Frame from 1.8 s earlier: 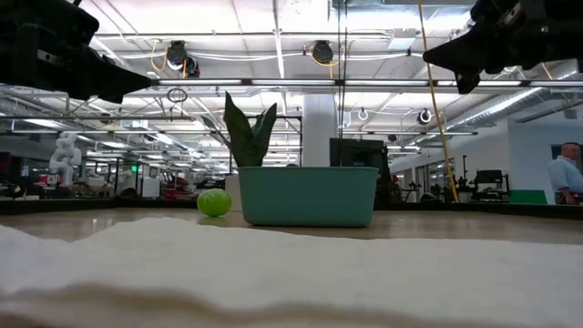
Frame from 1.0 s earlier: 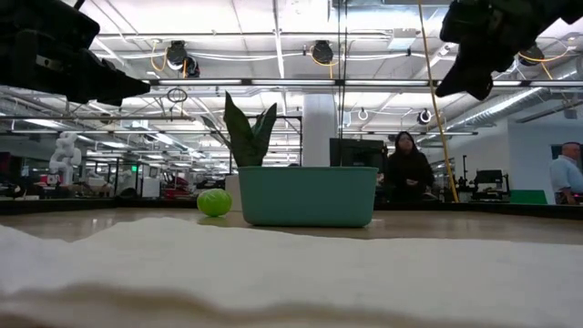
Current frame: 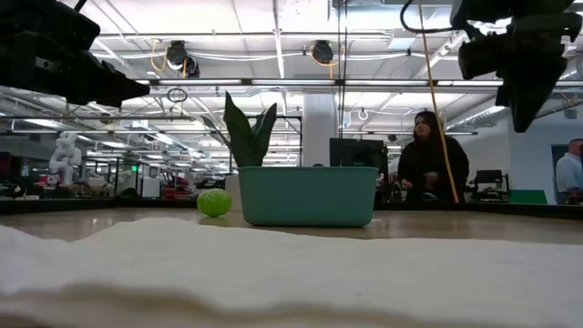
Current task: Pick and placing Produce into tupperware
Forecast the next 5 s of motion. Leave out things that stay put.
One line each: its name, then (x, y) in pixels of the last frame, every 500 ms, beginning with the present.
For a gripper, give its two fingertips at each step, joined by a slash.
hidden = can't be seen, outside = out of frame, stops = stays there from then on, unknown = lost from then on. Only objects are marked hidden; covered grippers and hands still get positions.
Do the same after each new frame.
robot's right gripper: (519, 128)/(517, 131) (537, 140)/(532, 147) (577, 156)/(572, 159) outside outside outside outside outside outside outside outside

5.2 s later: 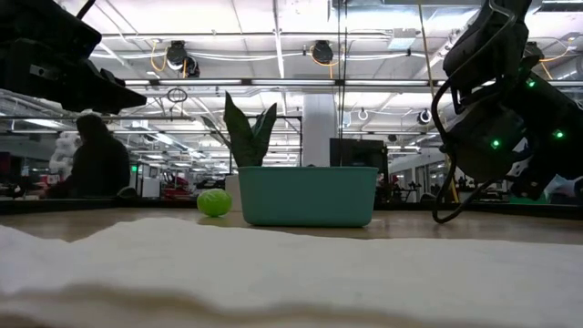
yellow lemon: hidden hidden hidden hidden (519, 186) (461, 172) (404, 145) (362, 119) (351, 85) (340, 49) (329, 12)
robot's right gripper: outside outside outside outside (515, 187)/(514, 176) (447, 167)/(451, 162) (380, 136)/(387, 138) (351, 110)/(357, 115) (351, 57)/(354, 70) (341, 35)/(342, 50) outside/(331, 13)

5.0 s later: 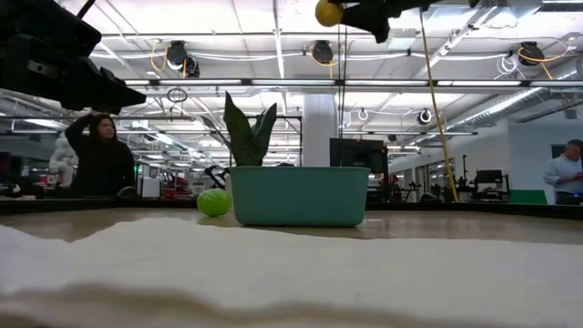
yellow lemon: (329, 12) (322, 34) (315, 56) (309, 78) (316, 91) (310, 76) (314, 91) (321, 110) (322, 118) (315, 134) (316, 156)
robot's right gripper: outside/(331, 13) (313, 30)/(316, 44) (313, 44)/(316, 58) (306, 70)/(310, 81) (316, 81)/(319, 91) (308, 69)/(311, 81) (312, 78)/(313, 90) (323, 109)/(321, 121) (318, 104)/(314, 117) (317, 140)/(312, 152) (313, 143)/(307, 155)

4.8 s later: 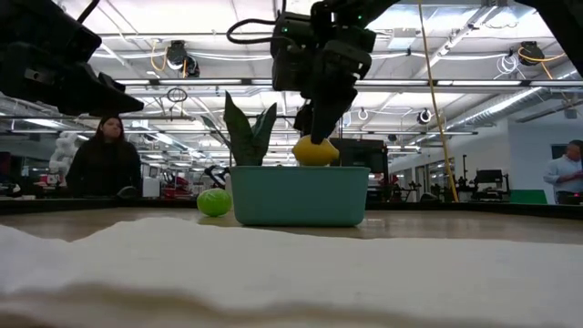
yellow lemon: (315, 151) (318, 162) (320, 169) hidden hidden hidden hidden hidden hidden hidden hidden
teal tupperware container: (300, 196) (300, 196) (300, 196) (301, 196) (305, 196) (310, 196) (310, 196) (311, 196) (310, 195) (315, 195) (321, 196)
robot's right gripper: (314, 144)/(308, 156) (306, 142)/(300, 154) (324, 175)/(316, 185) (332, 185)/(320, 191) (339, 186)/(326, 192) (343, 186)/(330, 193) (339, 190)/(327, 196) (339, 204)/(327, 210) (340, 206)/(327, 212) (347, 212)/(332, 216) (343, 212)/(330, 215)

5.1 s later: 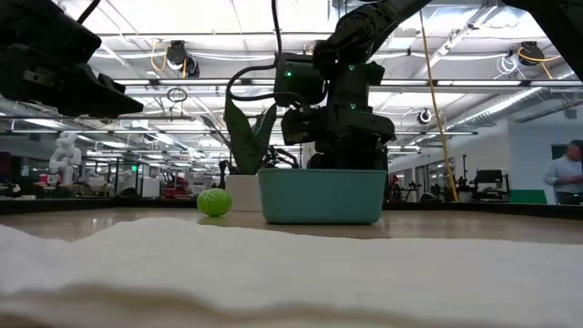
robot's right gripper: (342, 212)/(330, 215) (331, 210)/(328, 215) (333, 210)/(328, 215) (332, 211)/(328, 215) (331, 197)/(326, 200) (327, 171)/(324, 178) (326, 173)/(324, 176) (343, 172)/(343, 172) (349, 93)/(349, 93) (360, 27)/(360, 27) outside

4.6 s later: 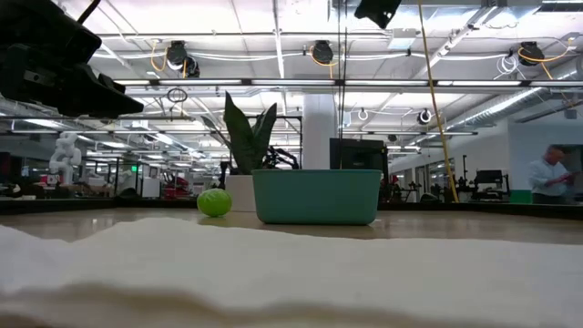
robot's left gripper: (142, 108)/(139, 108) (142, 109)/(139, 108) (142, 109)/(139, 108) (142, 109)/(139, 108) (142, 109)/(139, 108) (142, 109)/(139, 108) (143, 110)/(141, 109) (148, 108)/(146, 107) (151, 120)/(150, 119) (175, 66)/(174, 66) (219, 19)/(219, 17)
robot's right gripper: (359, 15)/(359, 15) outside outside outside outside (438, 9)/(438, 9) (439, 32)/(439, 32) (434, 59)/(434, 59) (432, 77)/(432, 77) stops

